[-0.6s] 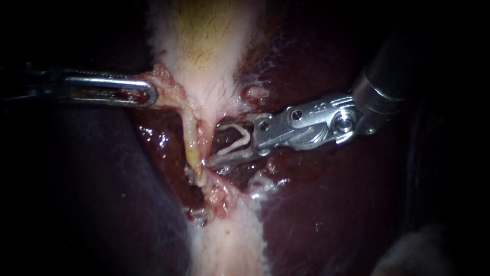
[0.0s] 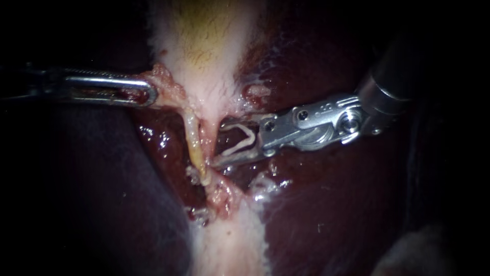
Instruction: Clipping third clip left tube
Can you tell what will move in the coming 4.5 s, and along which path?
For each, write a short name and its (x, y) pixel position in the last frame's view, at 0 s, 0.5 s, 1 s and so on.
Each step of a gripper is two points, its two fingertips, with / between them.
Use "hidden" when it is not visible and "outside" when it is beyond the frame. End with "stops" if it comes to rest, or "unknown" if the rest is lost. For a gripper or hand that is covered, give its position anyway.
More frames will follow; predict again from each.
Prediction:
white surgical clip: (237, 140) (246, 146) (255, 152) (259, 156) (245, 151) (229, 147) (205, 145) (197, 138) (192, 131) (190, 131)
right gripper: (210, 166)/(216, 123) (217, 172)/(222, 128) (223, 179)/(228, 134) (226, 183)/(230, 138) (213, 177)/(219, 135) (198, 171)/(205, 131) (177, 169)/(183, 129) (164, 163)/(172, 124) (158, 151)/(165, 121) (157, 145)/(162, 127)

